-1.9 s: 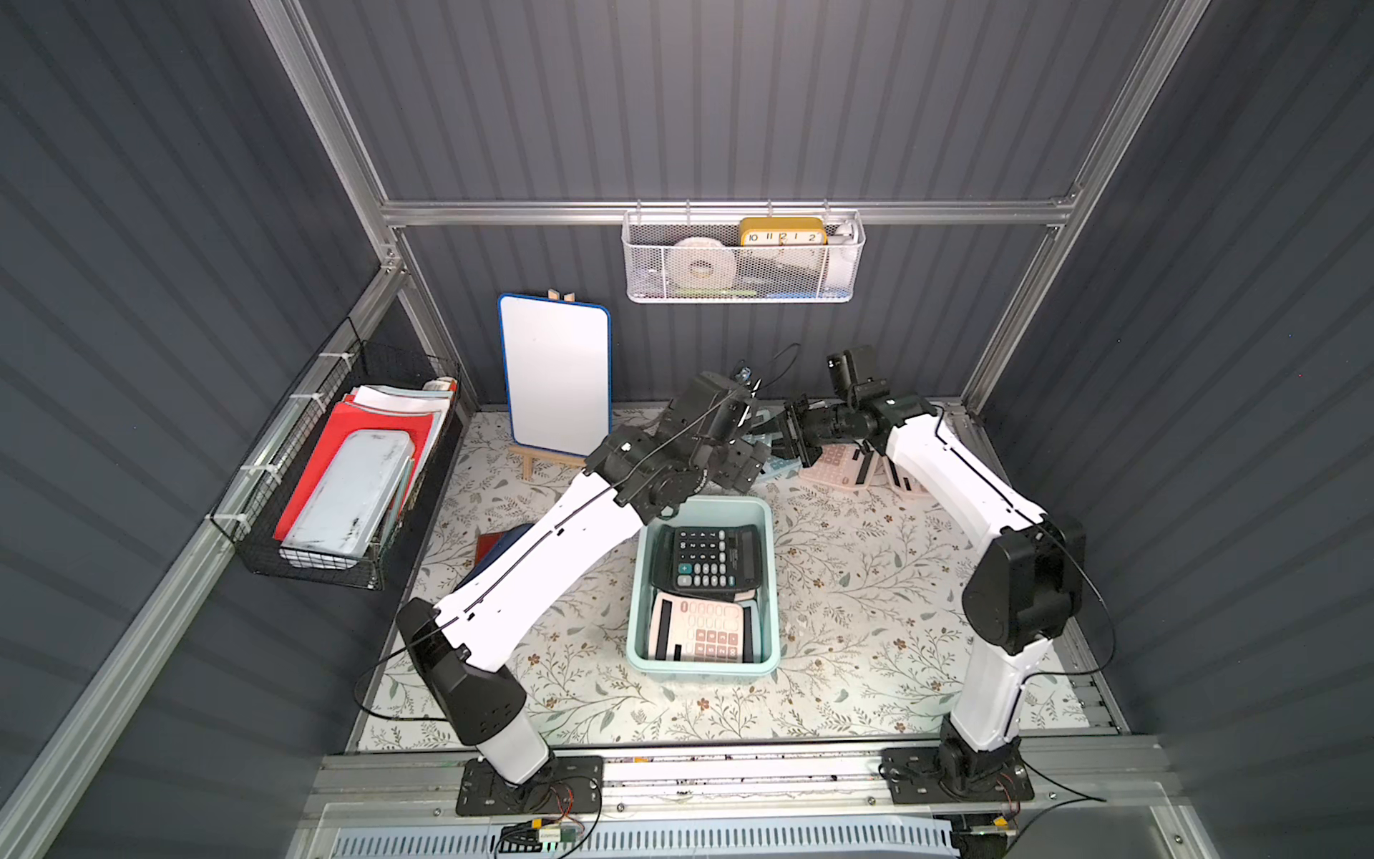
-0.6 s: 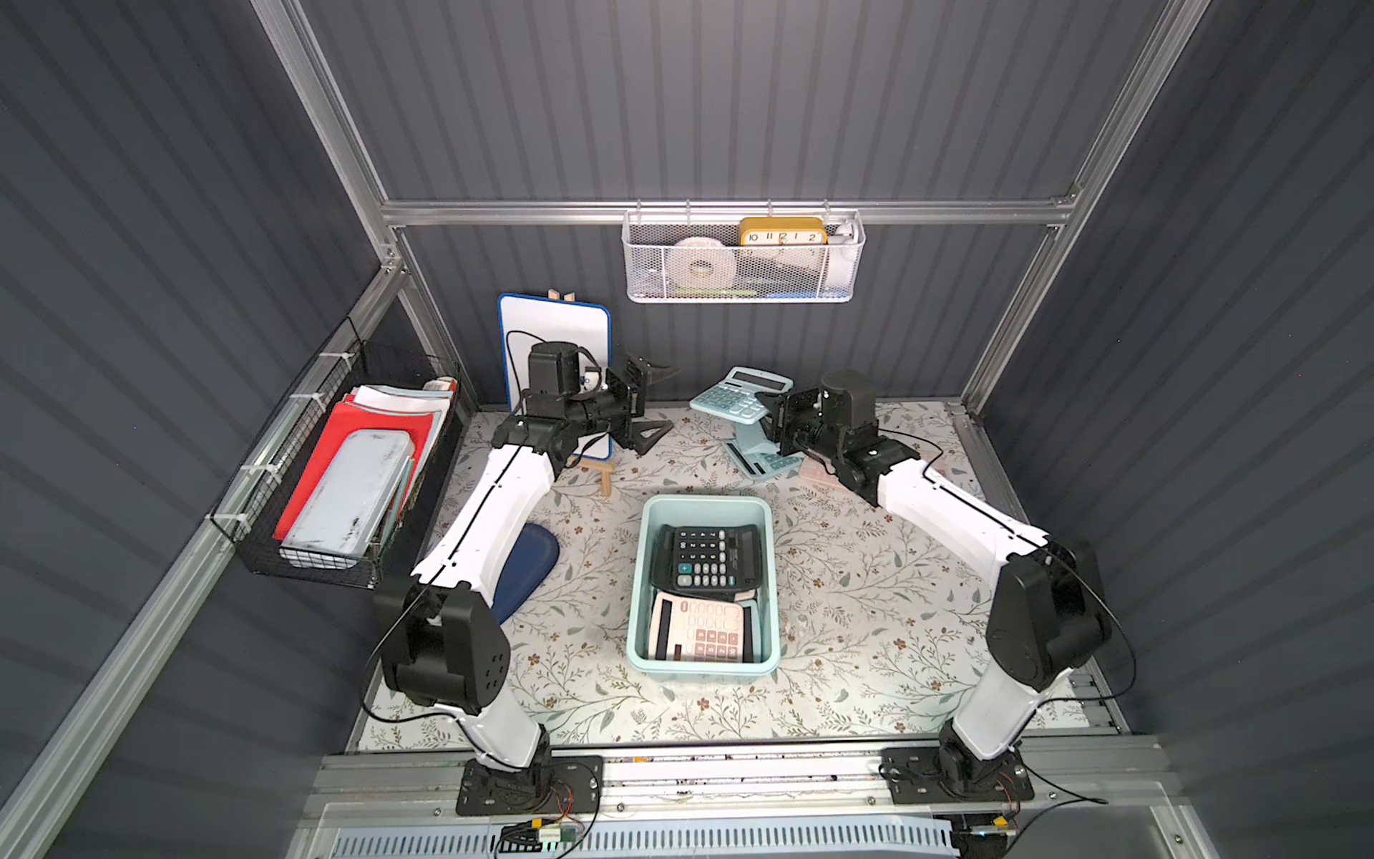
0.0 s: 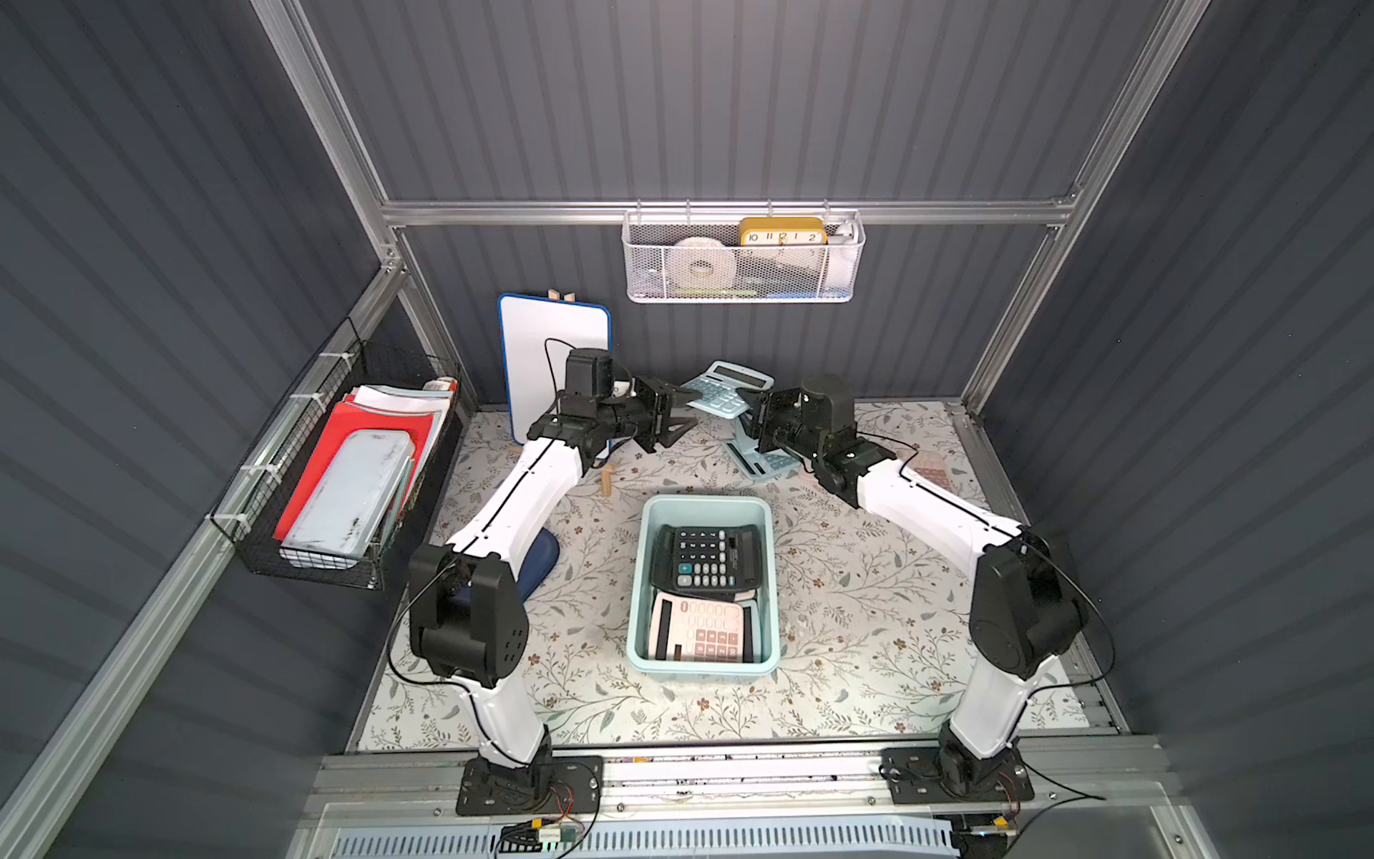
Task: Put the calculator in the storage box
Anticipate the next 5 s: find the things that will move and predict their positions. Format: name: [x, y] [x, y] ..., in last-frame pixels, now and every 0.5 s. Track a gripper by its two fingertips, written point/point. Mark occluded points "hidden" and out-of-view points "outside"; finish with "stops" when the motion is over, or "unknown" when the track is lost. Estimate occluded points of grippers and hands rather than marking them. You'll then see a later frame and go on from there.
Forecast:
light blue calculator: [726, 389] [721, 387] [712, 401] [705, 438] [722, 465] [725, 472] [729, 484] [726, 537] [712, 590] [708, 615] [712, 624]
robot's left gripper: [697, 421]/[702, 398] [703, 398]/[704, 392] [691, 406]/[693, 401] [676, 442]/[679, 436] [695, 470]/[698, 465] [701, 476]/[705, 471] [673, 481]/[706, 439] [627, 469]/[668, 433] [622, 480]/[662, 442] [621, 488]/[661, 449] [617, 490]/[656, 452]
robot's right gripper: [742, 388]/[740, 399] [736, 386]/[734, 398] [752, 385]/[751, 419] [764, 415]/[778, 443] [745, 443]/[754, 463] [748, 464]/[749, 470] [755, 470]/[757, 473] [756, 518]/[759, 521] [741, 566]/[746, 568] [733, 592]/[738, 594] [738, 585]/[759, 589]

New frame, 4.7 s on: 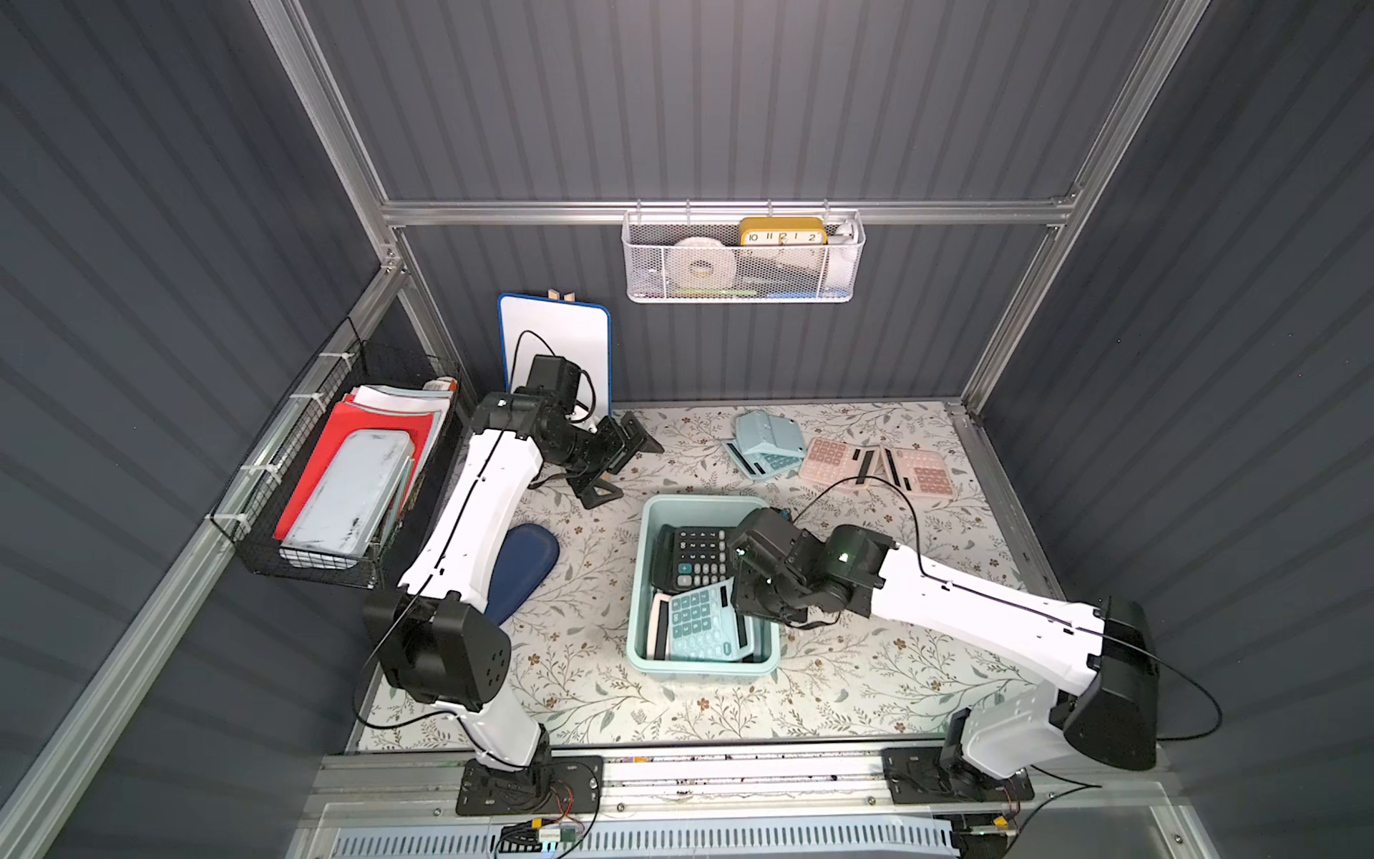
pink calculator: [839, 464] [839, 464] [839, 464] [839, 464] [839, 464] [839, 464] [839, 464] [839, 464] [838, 463] [825, 460] [786, 462]
robot's left gripper: [621, 489]/[660, 450] [612, 491]/[653, 454] [621, 527]/[661, 491] [628, 531]/[667, 495] [623, 518]/[663, 485] [618, 470]/[662, 441] [626, 461]/[668, 432] [627, 458]/[669, 428] [627, 455]/[668, 423] [626, 458]/[667, 426] [635, 445]/[675, 411]
robot's right gripper: [728, 593]/[745, 596] [751, 574]/[775, 580] [763, 550]/[790, 567] [729, 526]/[752, 541] [754, 494]/[778, 512] [841, 457]/[863, 484] [853, 461]/[872, 485] [857, 470]/[877, 493] [848, 472]/[856, 483] [851, 466]/[855, 472] [860, 451]/[863, 456]

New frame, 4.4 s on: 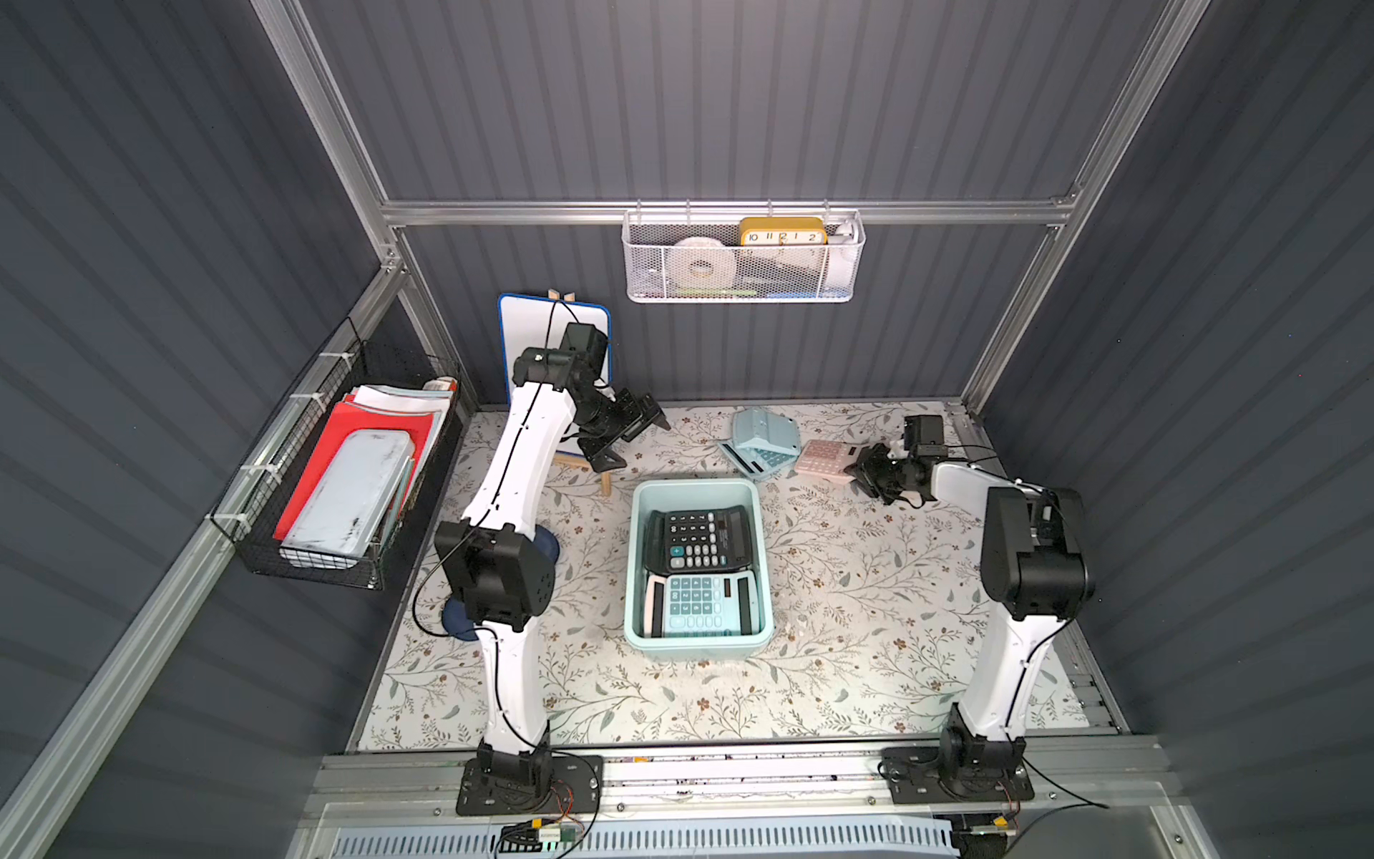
pink calculator: [833, 460] [794, 462] [755, 464] [722, 465] [712, 460] [708, 454] [713, 447] [708, 416] [703, 390] stops
robot's left gripper: [626, 459]/[667, 427] [632, 448]/[673, 416] [645, 448]/[682, 414] [667, 466]/[690, 428] [684, 463]/[692, 439] [690, 457]/[693, 446] [693, 447]/[696, 437] [674, 411]/[677, 402] [675, 394]/[676, 385] stops
robot's right gripper: [848, 467]/[853, 473] [860, 453]/[864, 458] [822, 459]/[825, 464] [757, 473]/[759, 477] [748, 467]/[749, 472] [742, 455]/[743, 460] [740, 438]/[742, 456] [749, 423]/[752, 457] [729, 415]/[734, 452] [719, 395]/[721, 418] [713, 394]/[713, 404]

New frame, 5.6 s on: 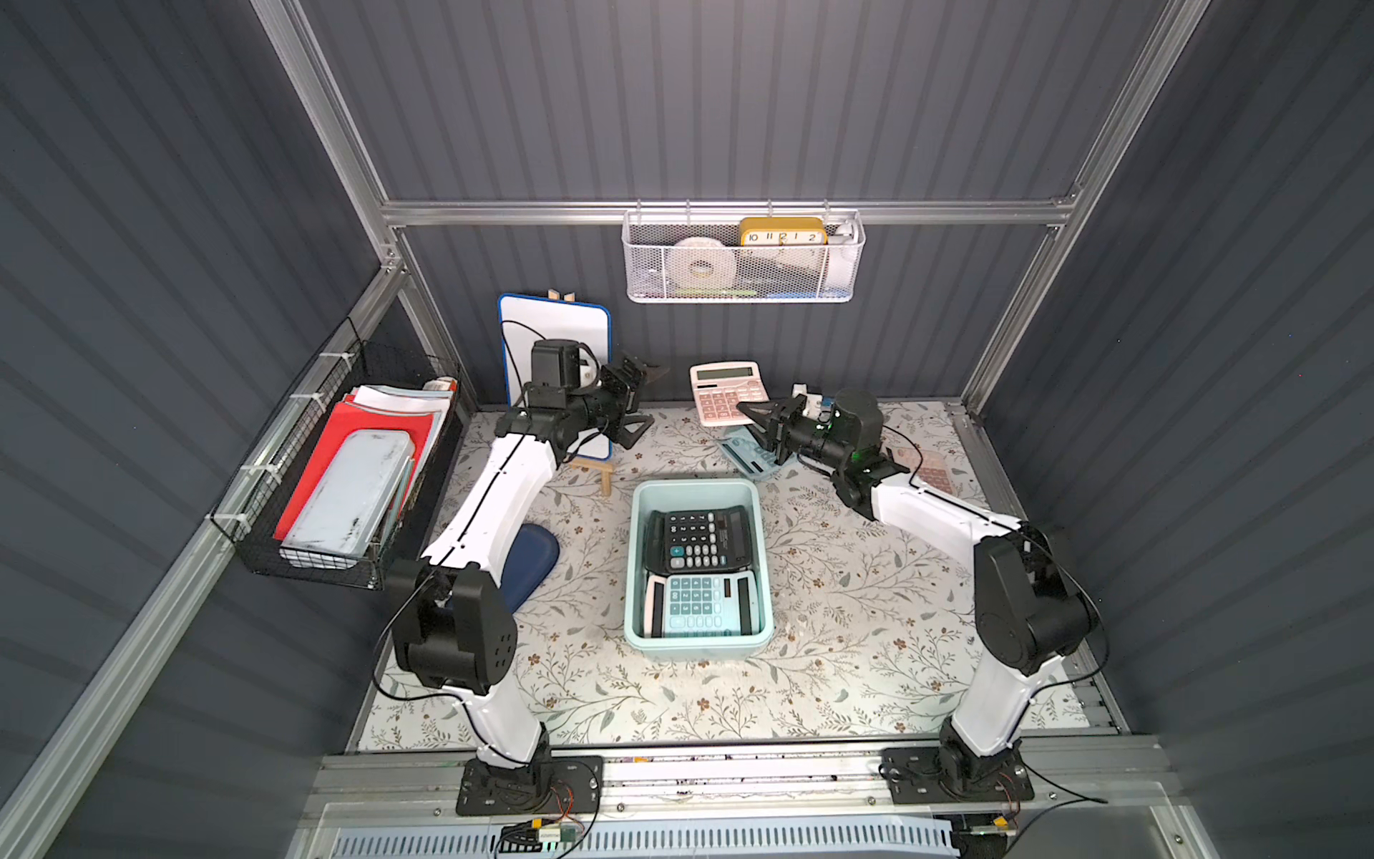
pink calculator: [730, 393] [710, 445] [706, 469] [710, 472] [696, 456] [683, 437] [684, 437] [693, 469] [691, 492] [685, 510] [691, 524]
robot's left gripper: [654, 416]/[669, 370] [654, 465]/[686, 431] [670, 471]/[685, 454] [675, 470]/[680, 465] [667, 459]/[670, 455] [644, 429]/[647, 426] [647, 433]/[650, 430] [615, 433]/[652, 400] [606, 441]/[644, 407] stops
robot's right gripper: [741, 405]/[741, 410] [734, 451]/[734, 458] [734, 480]/[734, 486] [732, 477]/[732, 484] [729, 457]/[731, 484] [723, 444]/[723, 470] [708, 442]/[708, 449] [714, 470]/[715, 475] [723, 510]/[726, 513] [706, 517]/[710, 520] [703, 518]/[713, 525]

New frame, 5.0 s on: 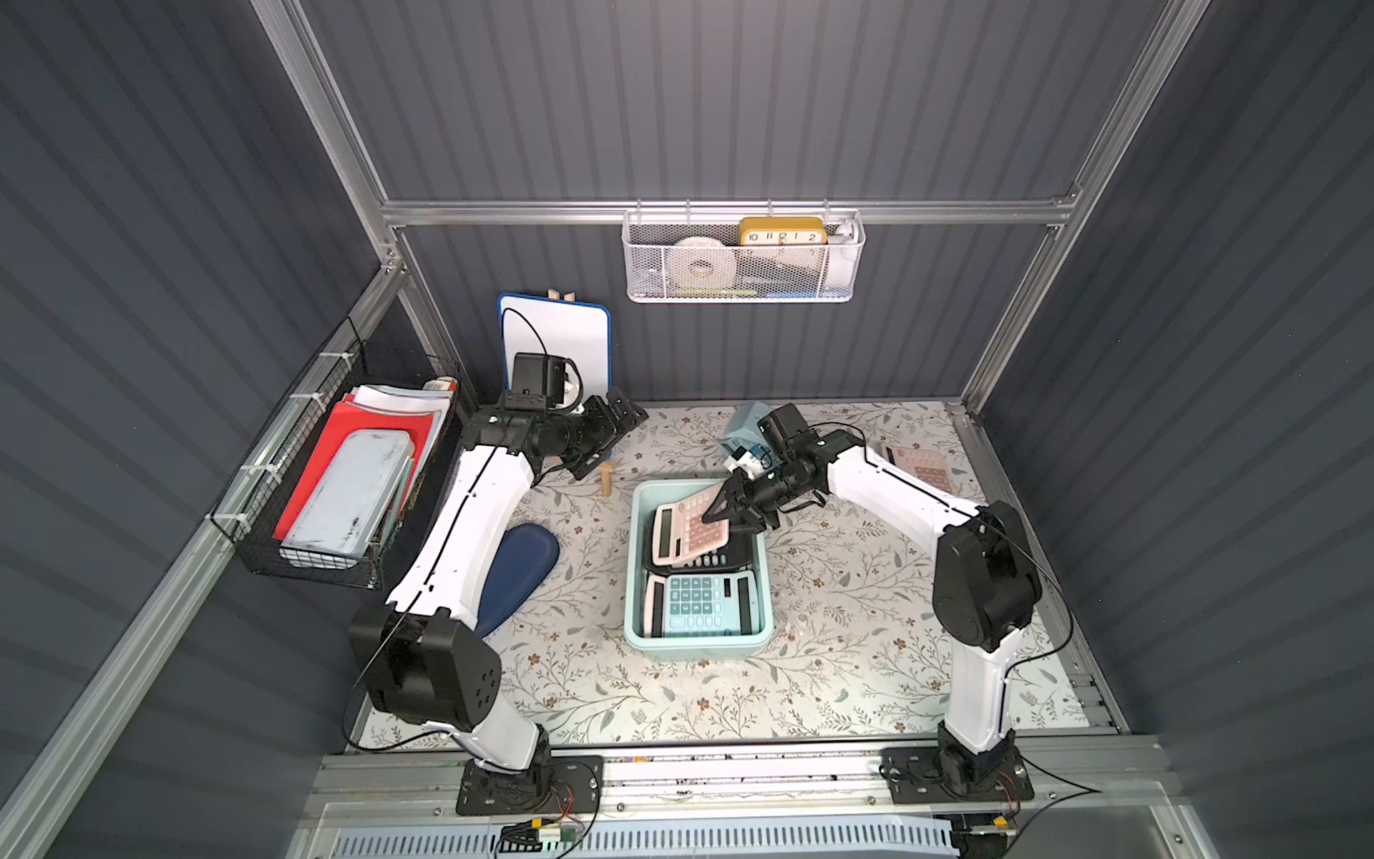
light blue calculator: [711, 603] [711, 603] [711, 603] [711, 603] [711, 603] [711, 603] [711, 603] [707, 602] [696, 588] [689, 578] [689, 578]
light blue storage box: [698, 567] [698, 567] [698, 567] [698, 567] [698, 567] [698, 567] [698, 567] [696, 565] [685, 554] [676, 545] [676, 545]
pink calculator: [693, 608] [693, 608] [693, 608] [693, 608] [693, 608] [693, 608] [693, 608] [690, 604] [679, 591] stops
robot's left gripper: [606, 448]/[645, 415] [607, 449]/[645, 415] [606, 475]/[644, 441] [616, 503]/[654, 468] [617, 508]/[655, 475] [618, 509]/[656, 475] [607, 512]/[647, 482] [609, 515]/[647, 491] [612, 495]/[649, 474] [604, 504]/[642, 479] [592, 484]/[635, 455]
robot's right gripper: [703, 518]/[713, 525] [729, 510]/[744, 516] [721, 521]/[735, 524] [709, 539]/[722, 538] [683, 534]/[696, 533] [666, 522]/[678, 522] [730, 475]/[751, 477] [741, 500]/[764, 502] [729, 478]/[752, 482] [710, 460]/[730, 469] [780, 417]/[815, 445]

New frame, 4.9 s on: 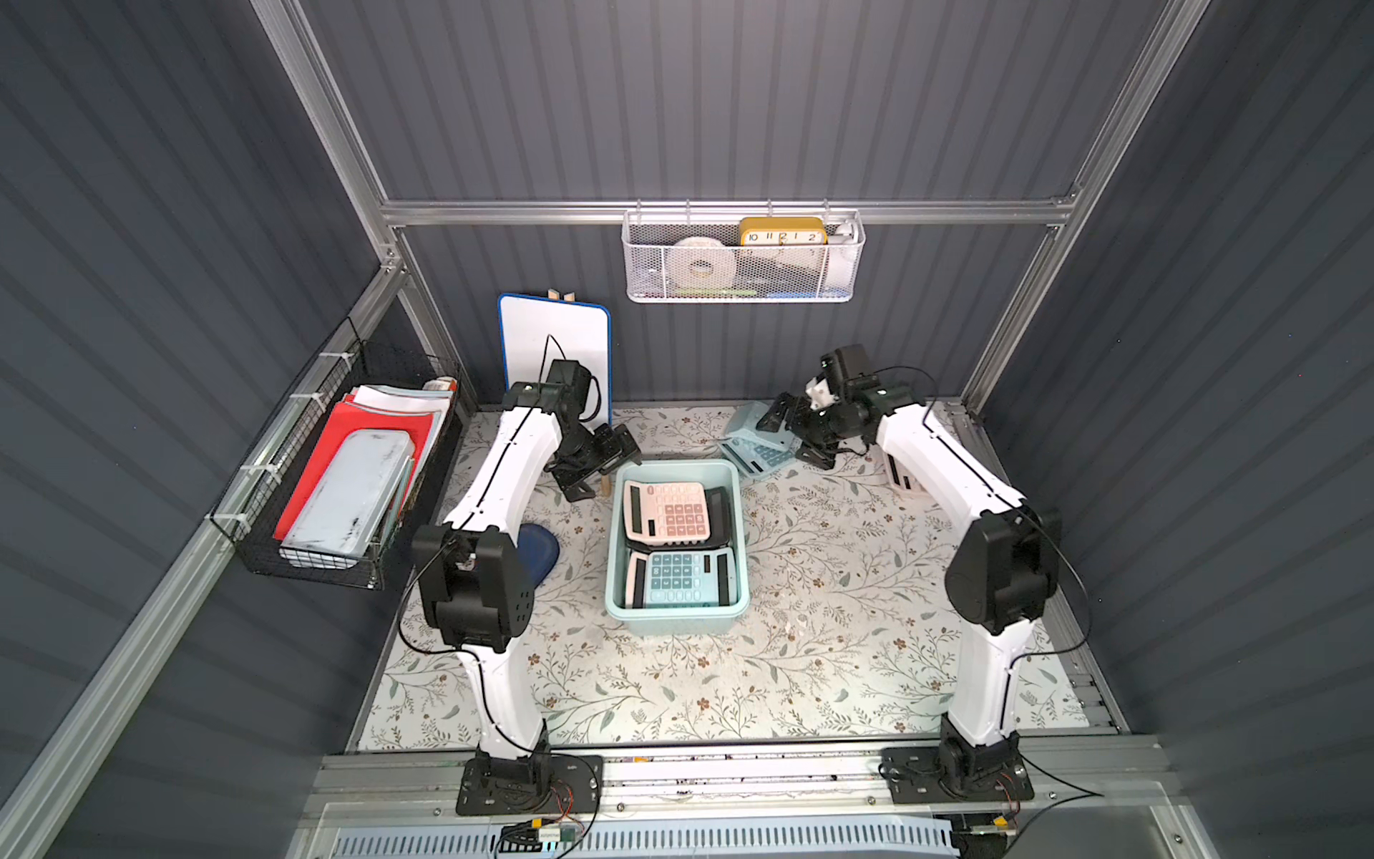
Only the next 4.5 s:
grey-blue calculator: [760, 427] [760, 427] [760, 427] [760, 427] [760, 427] [760, 427] [761, 430] [769, 440] [788, 459] [799, 476]
light blue calculator: [756, 451] [756, 451] [756, 451] [756, 451] [756, 451] [756, 451] [748, 452] [750, 463] [772, 488] [784, 505]
robot's left gripper: [592, 490]/[635, 461] [592, 466]/[635, 436] [588, 446]/[630, 415] [589, 447]/[631, 417] [587, 452]/[630, 422] [585, 455]/[628, 425] [583, 455]/[627, 425] [583, 458]/[627, 428] [586, 458]/[629, 428] [596, 452]/[637, 419]
robot's right gripper: [758, 427]/[794, 451] [797, 411]/[823, 446] [808, 404]/[830, 436] [788, 418]/[812, 447] [800, 431]/[815, 462] [785, 414]/[791, 442] [774, 424]/[776, 440] [785, 457]/[787, 462] [799, 474]/[801, 478] [815, 461]/[815, 461]

